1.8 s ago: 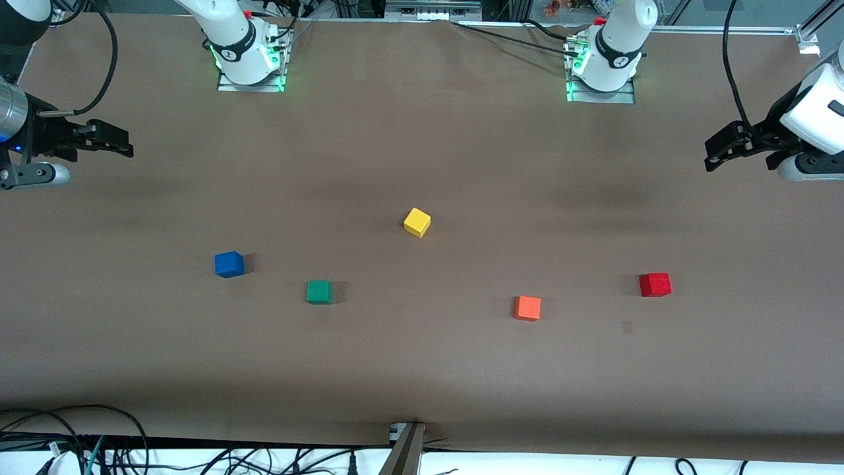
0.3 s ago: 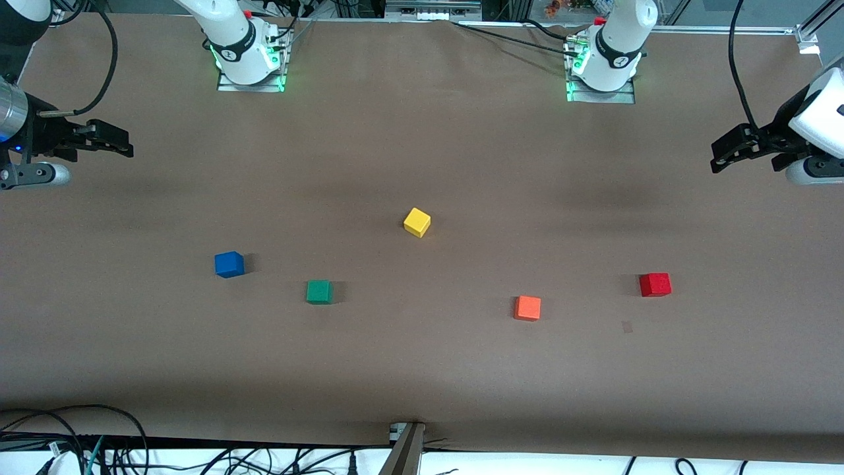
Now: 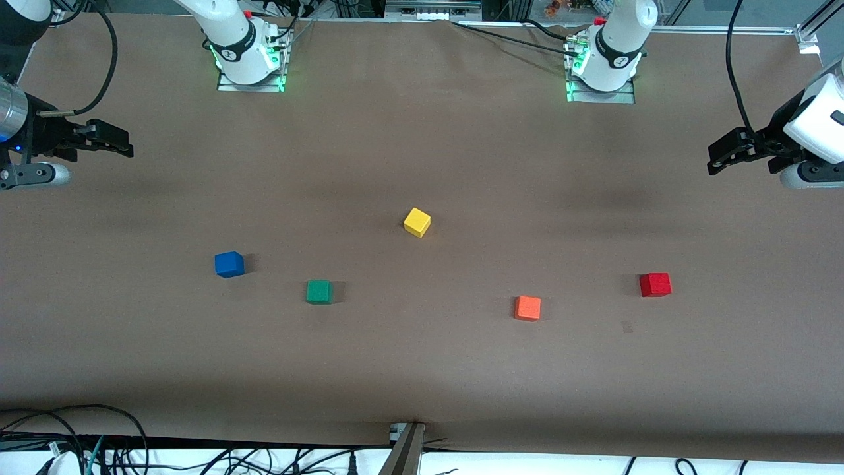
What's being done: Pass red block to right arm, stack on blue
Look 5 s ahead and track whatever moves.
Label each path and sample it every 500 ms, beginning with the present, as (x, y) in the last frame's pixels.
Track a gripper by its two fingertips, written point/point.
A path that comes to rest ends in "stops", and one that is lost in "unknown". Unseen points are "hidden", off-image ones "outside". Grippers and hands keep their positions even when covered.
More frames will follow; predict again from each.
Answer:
robot's left gripper: (711, 169)/(767, 167) (711, 169)/(767, 167) (711, 168)/(767, 167) (711, 168)/(767, 167) (712, 168)/(768, 166) (730, 156)/(789, 153) (787, 144)/outside outside outside outside (816, 237)/(836, 274)

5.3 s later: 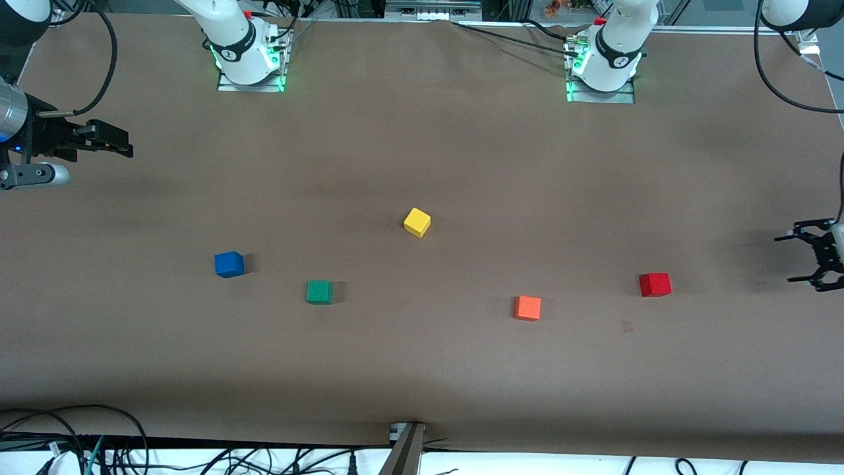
red block: (655, 284) (655, 284) (655, 284) (655, 284) (655, 284) (655, 284) (655, 283) (655, 283) (638, 282) (588, 278) (515, 276)
robot's left gripper: (776, 242)/(788, 279) (718, 244)/(722, 280) (691, 253)/(696, 288) (680, 264)/(686, 299) (665, 270)/(670, 304) (658, 270)/(663, 303) (654, 268)/(658, 302) (648, 274)/(650, 296) (636, 275)/(638, 295) (589, 270)/(586, 292) (504, 258)/(498, 282)
robot's right gripper: (78, 157)/(129, 152) (78, 157)/(129, 152) (78, 157)/(129, 152) (78, 157)/(129, 152) (78, 157)/(129, 152) (78, 157)/(129, 152) (78, 157)/(129, 152) (78, 160)/(129, 156) (88, 169)/(138, 164) (117, 187)/(162, 181) (201, 210)/(234, 200)

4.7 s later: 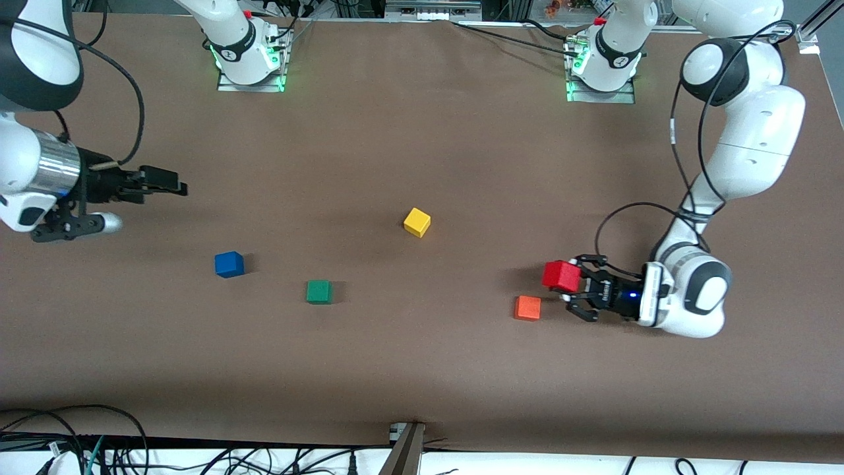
red block: (561, 276) (478, 276) (427, 280) (373, 268) (360, 260) (357, 259) (354, 256) (352, 258) (352, 260) (317, 265) (274, 272)
robot's left gripper: (556, 264)/(552, 288) (474, 262)/(469, 288) (420, 266)/(417, 294) (362, 253)/(363, 281) (352, 247)/(352, 275) (349, 245)/(349, 273) (345, 241)/(346, 270) (345, 243)/(345, 272) (348, 245)/(350, 280) (388, 268)/(394, 316) (478, 283)/(479, 329)
robot's right gripper: (145, 198)/(185, 191) (243, 219)/(270, 210) (297, 238)/(315, 234) (323, 240)/(338, 237) (334, 252)/(350, 251) (337, 255)/(353, 257) (346, 259)/(364, 262) (354, 261)/(364, 263) (354, 262)/(364, 264) (331, 271)/(344, 272) (269, 278)/(287, 275)

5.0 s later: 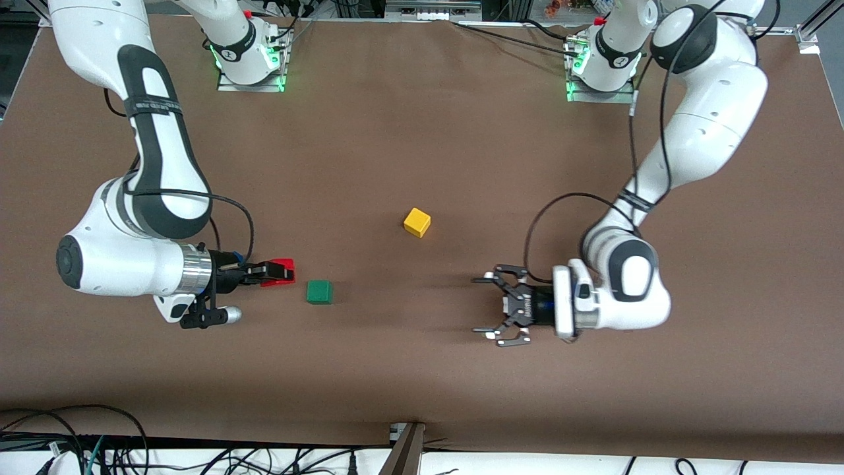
red block: (277, 272) (239, 273) (215, 269) (213, 261) (215, 260) stops
robot's left gripper: (471, 282)/(472, 328) (555, 287)/(554, 329) (596, 287)/(595, 327) (634, 286)/(631, 324) (693, 284)/(692, 324) (752, 277)/(754, 322) (793, 248)/(805, 299) (810, 220)/(832, 274) (815, 172)/outside (720, 141)/(775, 176) (735, 175)/(785, 189)
robot's right gripper: (273, 278)/(290, 275) (223, 281)/(244, 277) (204, 278)/(226, 275) (205, 267)/(227, 264) (207, 266)/(228, 262) stops

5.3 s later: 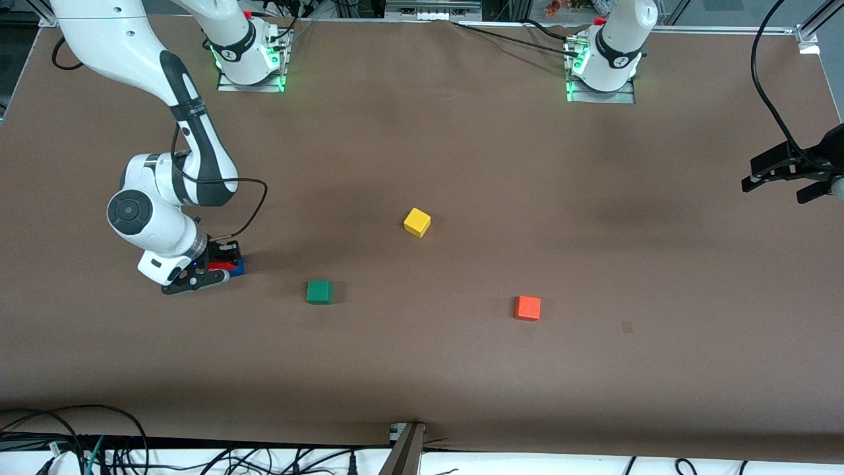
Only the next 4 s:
robot's left gripper: (745, 186)/(795, 197) (733, 184)/(790, 190) (740, 185)/(798, 189) (748, 186)/(806, 190) (754, 187)/(814, 190) (765, 188)/(824, 189) (750, 175)/(805, 178) stops
robot's right gripper: (212, 267)/(233, 262) (212, 267)/(233, 262) (211, 267)/(232, 262) (200, 271)/(233, 263) (161, 259)/(204, 250) (114, 233)/(162, 225) (85, 198)/(137, 189) (53, 152)/(107, 144) (64, 133)/(116, 123)

